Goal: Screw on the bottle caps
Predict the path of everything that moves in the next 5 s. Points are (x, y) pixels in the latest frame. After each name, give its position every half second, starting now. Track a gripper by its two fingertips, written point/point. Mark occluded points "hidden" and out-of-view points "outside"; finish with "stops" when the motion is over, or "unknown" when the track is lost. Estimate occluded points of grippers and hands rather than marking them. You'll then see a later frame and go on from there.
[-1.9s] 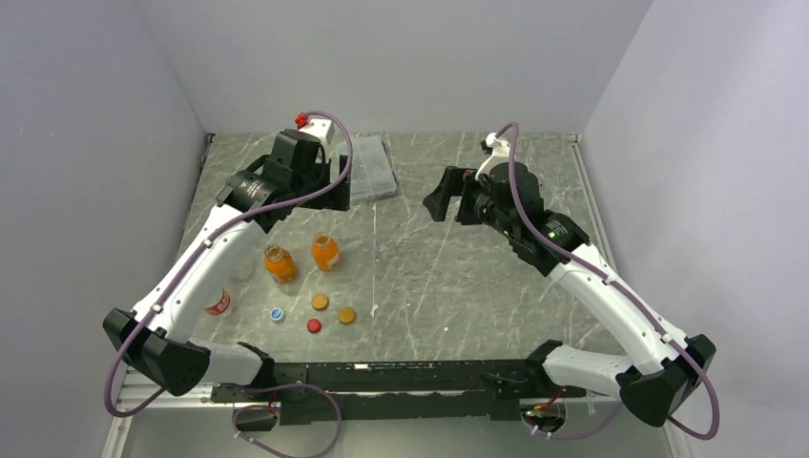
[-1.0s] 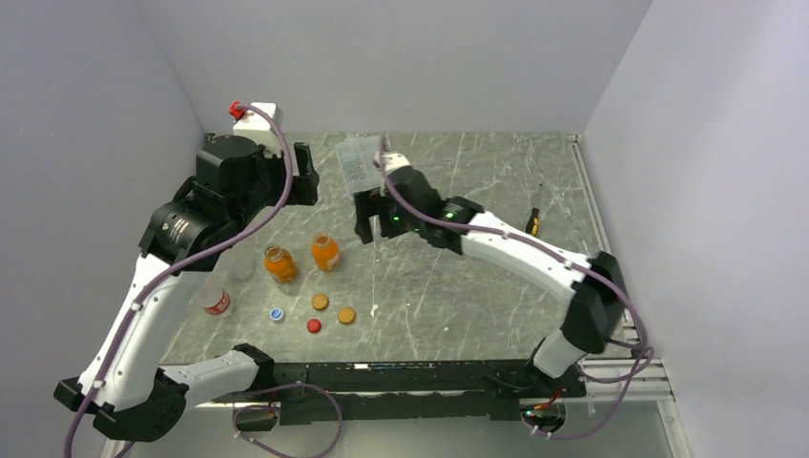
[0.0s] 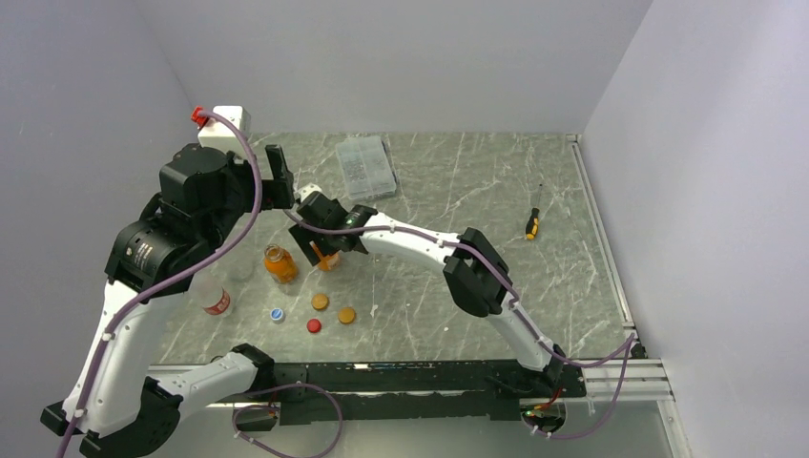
orange juice bottle: (325, 252) (340, 253) (377, 216) (384, 213) (379, 217) (376, 213) (345, 194) (314, 164) (306, 159) (304, 156) (314, 162)
robot's left gripper: (242, 173)/(291, 174) (254, 183)/(301, 187) (315, 196)/(349, 218) (365, 209)/(382, 248) (374, 208)/(390, 247) (377, 210)/(389, 236) (341, 199)/(361, 217) (309, 170)/(333, 184) (298, 162)/(324, 175) stops
robot's right gripper: (312, 256)/(338, 238) (319, 256)/(338, 242) (379, 205)/(401, 201) (384, 210)/(400, 205) (371, 224)/(386, 217) (366, 220)/(388, 213) (409, 204)/(442, 196) (364, 300)/(390, 283) (335, 321)/(355, 303) (336, 322)/(352, 306) (341, 318)/(352, 307)

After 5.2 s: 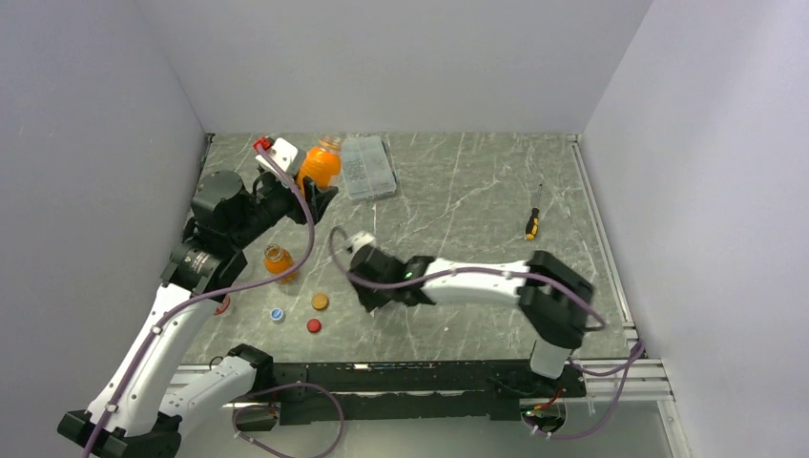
orange juice bottle: (320, 166) (348, 211) (369, 247) (371, 251) (372, 252) (375, 254) (377, 249) (375, 235) (378, 228) (387, 211) (391, 212)
orange bottle cap: hidden hidden (411, 236) (402, 235) (397, 237) (396, 239) (394, 233) (392, 217) (393, 211) (399, 195) (402, 196)
robot's left gripper: (314, 172)/(337, 188) (354, 221)/(364, 244) (368, 247)/(372, 274) (372, 249)/(374, 277) (375, 250)/(376, 278) (379, 256)/(379, 282) (378, 247)/(381, 272) (376, 235)/(383, 259) (377, 230)/(385, 253) (382, 208)/(397, 230) (388, 202)/(404, 223)
robot's right gripper: (362, 300)/(375, 291) (414, 230)/(425, 226) (409, 234)/(412, 230) (399, 235)/(401, 230) (395, 237)/(398, 231) (392, 240)/(396, 231) (389, 230)/(395, 221) (388, 218)/(395, 211) (387, 212)/(395, 206) (393, 188)/(406, 190) (389, 197)/(418, 200)

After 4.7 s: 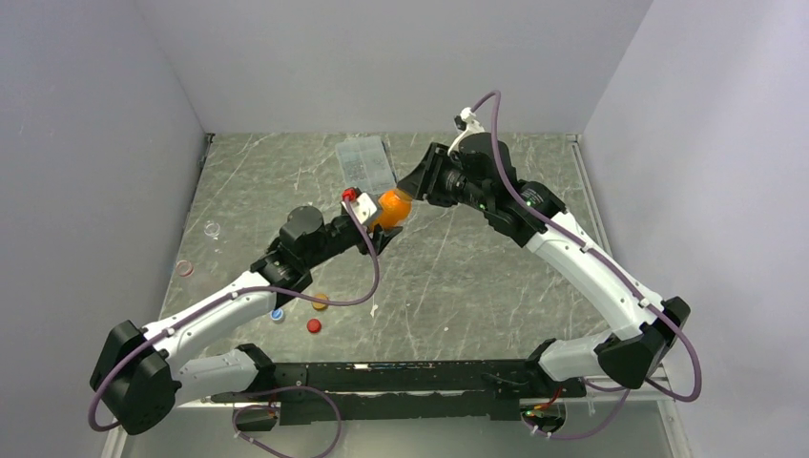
orange juice bottle: (393, 207) (390, 224) (391, 268) (392, 282) (392, 282) (393, 270) (392, 230) (399, 227) (402, 277) (401, 294) (401, 296)
orange bottle cap: (403, 192) (402, 207) (407, 254) (409, 268) (410, 268) (408, 257) hidden (410, 213) (410, 263) (411, 279) (410, 280)
robot's left gripper: (387, 205)/(402, 226) (388, 223)/(402, 245) (399, 270)/(398, 298) (399, 282)/(394, 310) (399, 282)/(395, 310) (399, 269)/(399, 296) (395, 224)/(405, 249) (400, 216)/(412, 241) (410, 278)/(407, 305) (409, 299)/(400, 324) (410, 301)/(399, 325)
robot's right gripper: (399, 185)/(413, 188) (403, 205)/(437, 198) (415, 271)/(426, 237) (403, 287)/(412, 255) (404, 281)/(411, 257) (403, 264)/(411, 251) (393, 216)/(408, 211) (382, 216)/(422, 207) (416, 265)/(433, 232) (408, 292)/(416, 256) (402, 293)/(409, 266)

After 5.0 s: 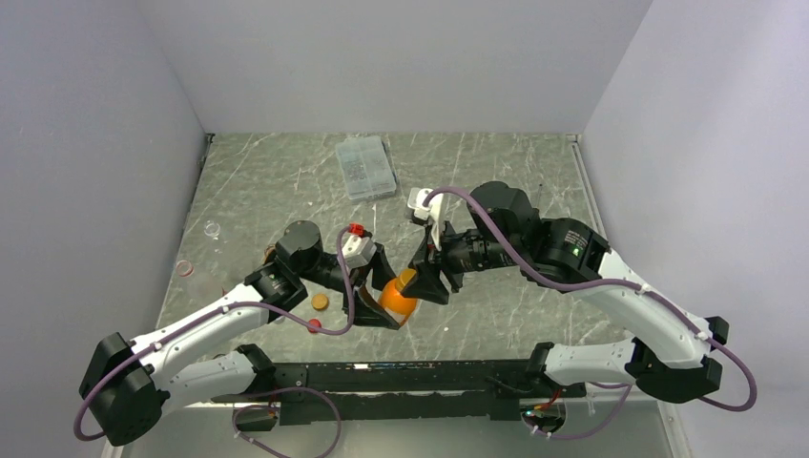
orange juice bottle: (401, 296) (400, 273) (401, 247) (402, 234) (403, 233) (422, 223) (445, 210) stops
orange bottle cap: (410, 280) hidden hidden hidden hidden hidden hidden hidden hidden (454, 199) (454, 199)
robot's left gripper: (410, 301)/(399, 325) (407, 284)/(403, 310) (402, 244)/(409, 269) (406, 227)/(415, 252) (405, 228)/(414, 253) (394, 219)/(415, 251) (356, 203)/(390, 223) (312, 213)/(351, 221) (298, 217)/(338, 221) (286, 224)/(327, 223) (258, 238)/(298, 229)
robot's right gripper: (403, 292)/(409, 267) (400, 276)/(408, 260) (394, 231)/(415, 222) (398, 229)/(428, 220) (401, 223)/(419, 217) (419, 209)/(437, 206) (447, 189)/(464, 188) (448, 193)/(463, 191) (444, 203)/(465, 202) (438, 203)/(474, 201) (440, 190)/(477, 190)

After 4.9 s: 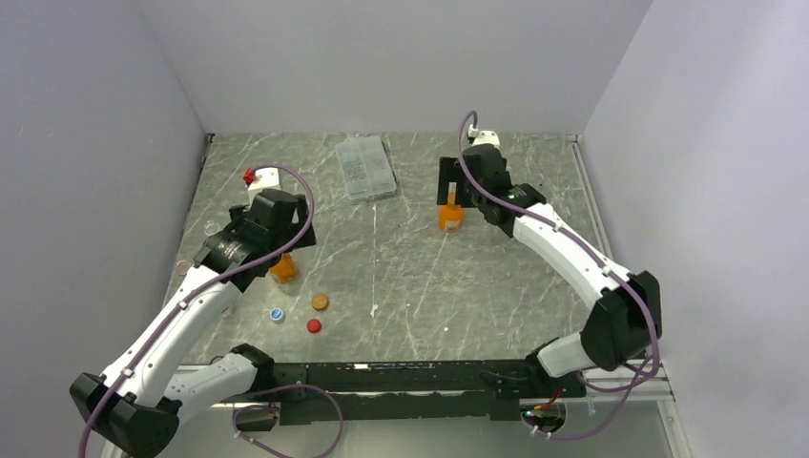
orange bottle with patterned label: (279, 263) (279, 263) (279, 263) (285, 262) (312, 261) (355, 261) (390, 267) (396, 268) (398, 262) (403, 230) (394, 208)
robot's left gripper: (263, 237)/(304, 229) (254, 249)/(282, 239) (259, 253)/(282, 243) (268, 252)/(282, 245) (324, 239)/(339, 238) (369, 240)/(382, 244) (385, 250)/(396, 255) (388, 247)/(399, 252) (379, 235)/(403, 244) (346, 194)/(378, 208) (360, 203)/(388, 222)
robot's right gripper: (441, 191)/(479, 191) (426, 201)/(463, 198) (424, 207)/(462, 203) (420, 212)/(458, 207) (418, 217)/(455, 211) (404, 266)/(434, 247) (383, 275)/(408, 250) (380, 272)/(402, 249) (382, 264)/(399, 249) (392, 223)/(411, 218) (385, 195)/(404, 197)

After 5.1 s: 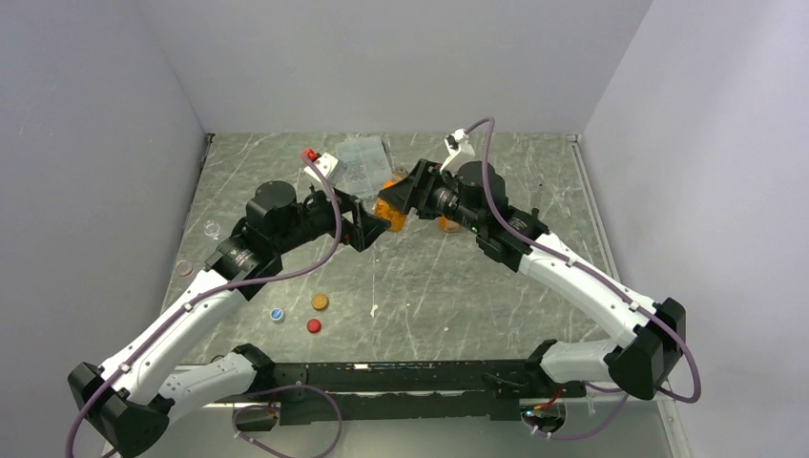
orange bottle with patterned label: (392, 204) (381, 197) (378, 194) (351, 182) (323, 164) (309, 157) (309, 156) (312, 157) (326, 165) (352, 197) (364, 234)
orange bottle cap: (320, 301) (320, 301) (320, 301) (320, 301) (320, 301) (320, 301) hidden hidden hidden hidden (423, 219)
robot's left gripper: (363, 202)/(390, 222) (370, 199)/(395, 216) (375, 201)/(393, 215) (340, 194)/(361, 206) (316, 170)/(340, 184) (301, 164)/(327, 178) (300, 164)/(326, 178) (302, 164)/(328, 178) (320, 174)/(343, 188) (345, 203)/(360, 224) (365, 232)/(369, 259)
robot's right gripper: (382, 193)/(400, 195) (370, 192)/(388, 195) (367, 191)/(392, 194) (407, 198)/(439, 199) (356, 287)/(385, 271) (313, 303)/(336, 286) (313, 307)/(331, 291) (316, 305)/(328, 294) (362, 294)/(374, 286) (415, 242)/(428, 239) (422, 222)/(428, 217)

